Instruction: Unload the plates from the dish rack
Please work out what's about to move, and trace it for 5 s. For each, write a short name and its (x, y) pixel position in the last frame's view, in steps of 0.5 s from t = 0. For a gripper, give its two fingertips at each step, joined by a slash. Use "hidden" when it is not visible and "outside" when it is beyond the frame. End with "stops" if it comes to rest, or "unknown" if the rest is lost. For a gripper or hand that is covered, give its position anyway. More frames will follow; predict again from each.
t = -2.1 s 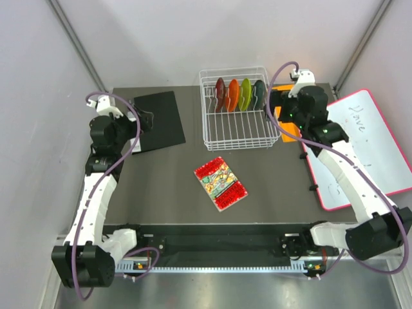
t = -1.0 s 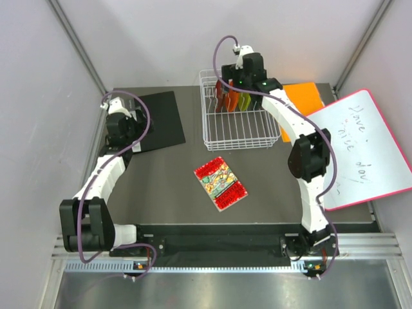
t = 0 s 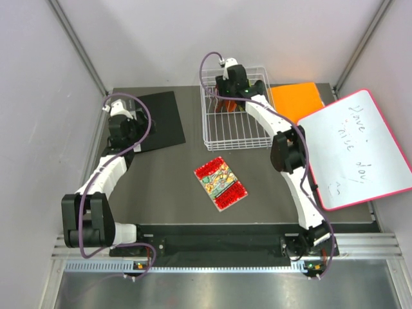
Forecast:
dark red floral plate: (220, 95) (219, 95) hidden hidden hidden (228, 98) (211, 137) (204, 135) (214, 135) (208, 139) (201, 144)
robot's left gripper: (136, 131)/(153, 122) (134, 132)/(152, 124) (133, 132)/(151, 124) (133, 133)/(150, 124) (134, 134)/(152, 126) (148, 128)/(164, 122) (163, 135)/(176, 132) (176, 143)/(188, 141) (169, 143)/(183, 141) (180, 143)/(191, 141) (188, 141)/(188, 141)
robot's right gripper: (218, 94)/(226, 92) (217, 92)/(221, 91) (222, 90)/(222, 90) (224, 88)/(224, 88) (237, 75)/(237, 75) (242, 88)/(242, 88) (224, 128)/(224, 128) (217, 126)/(217, 126) (232, 126)/(232, 126) (217, 132)/(217, 132) (215, 134)/(215, 134)

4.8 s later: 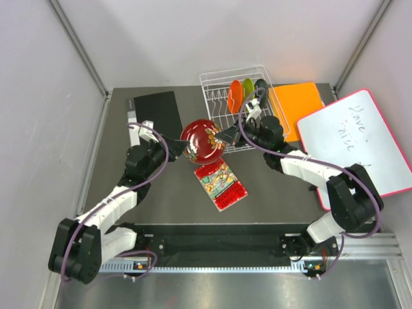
dark red floral plate: (203, 142) (196, 150) (168, 172) (166, 176) (165, 179) stops
orange plate: (236, 97) (236, 97) (236, 97) (236, 97) (236, 97) (236, 97) (236, 97) (235, 97) hidden (236, 127) (217, 150)
robot's left gripper: (188, 142)/(188, 142) (181, 148)/(181, 148) (155, 173)/(155, 173) (147, 183)/(152, 179) (141, 188)/(154, 179) (141, 175)/(155, 166) (145, 165)/(160, 157) (145, 164)/(160, 157) (146, 164)/(161, 157) (173, 155)/(186, 152) (186, 153)/(196, 151)
robot's right gripper: (215, 135)/(215, 135) (213, 138)/(220, 138) (242, 122)/(252, 122) (243, 110)/(255, 110) (241, 108)/(253, 108) (234, 87)/(246, 85) (237, 96)/(242, 95) (240, 94)/(240, 94) (253, 86)/(253, 86) (251, 122)/(251, 122) (231, 148)/(231, 148)

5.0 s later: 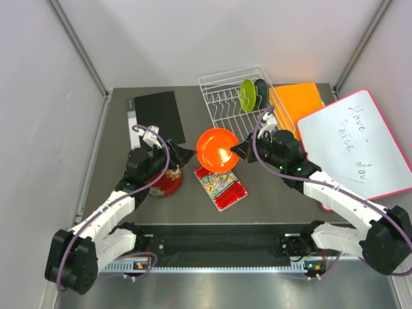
orange plate: (218, 150) (210, 153) (193, 154) (170, 162) (162, 172) (162, 177) stops
lime green plate: (247, 95) (247, 95) (247, 95) (247, 95) (247, 95) (247, 95) (247, 95) (247, 95) (247, 95) hidden (237, 124)
robot's left gripper: (186, 152)/(196, 151) (192, 154)/(196, 154) (183, 155)/(183, 155) (156, 168)/(156, 168) (147, 179)/(147, 179) (145, 185)/(153, 179) (140, 189)/(155, 177) (142, 174)/(158, 164) (144, 170)/(160, 161) (145, 171)/(161, 163) (166, 160)/(181, 156)
robot's right gripper: (232, 148)/(232, 148) (221, 151)/(221, 151) (219, 154)/(226, 153) (240, 138)/(251, 136) (243, 135)/(254, 134) (243, 112)/(255, 112) (242, 93)/(254, 92) (248, 94)/(256, 93) (254, 96)/(254, 96) (262, 92)/(263, 92) (255, 115)/(256, 115)

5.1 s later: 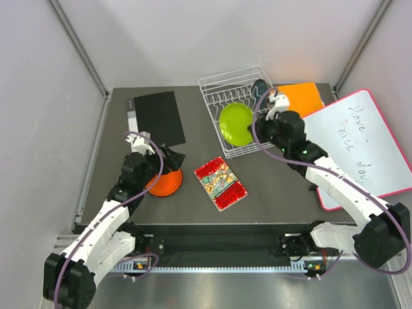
lime green plate: (237, 124) (213, 146) (203, 151) (181, 156) (168, 168) (160, 175) (164, 177) stops
robot's left gripper: (169, 158)/(184, 155) (178, 153)/(190, 151) (187, 150)/(187, 150) (166, 157)/(166, 157) (146, 172)/(146, 172) (147, 179)/(148, 178) (139, 185)/(155, 173) (149, 167)/(167, 159) (157, 163)/(174, 157) stops
robot's right gripper: (249, 127)/(249, 127) (224, 148)/(225, 148) (213, 154)/(213, 154) (222, 148)/(231, 146) (247, 127)/(258, 126) (250, 117)/(261, 117) (253, 96)/(265, 97) (257, 86)/(268, 85) (262, 92)/(271, 91) (265, 96)/(266, 96) (264, 97)/(265, 97)

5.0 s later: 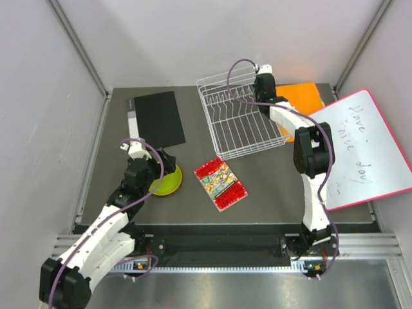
dark teal plate: hidden hidden (265, 87) (234, 142) (210, 154) (203, 159) (172, 169) (158, 170) (160, 174) (162, 174) (163, 178)
robot's left gripper: (156, 163)/(174, 157) (154, 163)/(172, 157) (161, 161)/(179, 156) (182, 151)/(196, 150) (188, 154)/(198, 154) (189, 154)/(190, 154) (158, 168)/(160, 167) (146, 173)/(148, 172) (149, 174)/(151, 173) (149, 177)/(152, 174) (145, 182)/(153, 177)
robot's right gripper: (264, 96)/(265, 96) (269, 83)/(270, 83) (271, 92)/(272, 92) (240, 148)/(241, 148) (215, 158)/(216, 158) (208, 162)/(211, 162) (222, 153)/(229, 151) (229, 158)/(236, 157) (229, 161)/(236, 159) (230, 162)/(237, 160) (232, 164)/(239, 163)

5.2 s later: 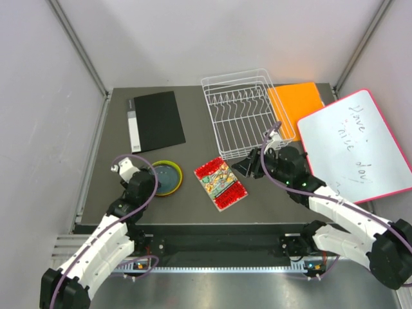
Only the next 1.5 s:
robot's left gripper: (143, 184)/(154, 177) (139, 173)/(155, 164) (152, 153)/(171, 151) (147, 149)/(167, 147)
robot's right gripper: (233, 165)/(240, 163) (252, 163)/(262, 162) (279, 159)/(302, 163) (284, 157)/(307, 162)

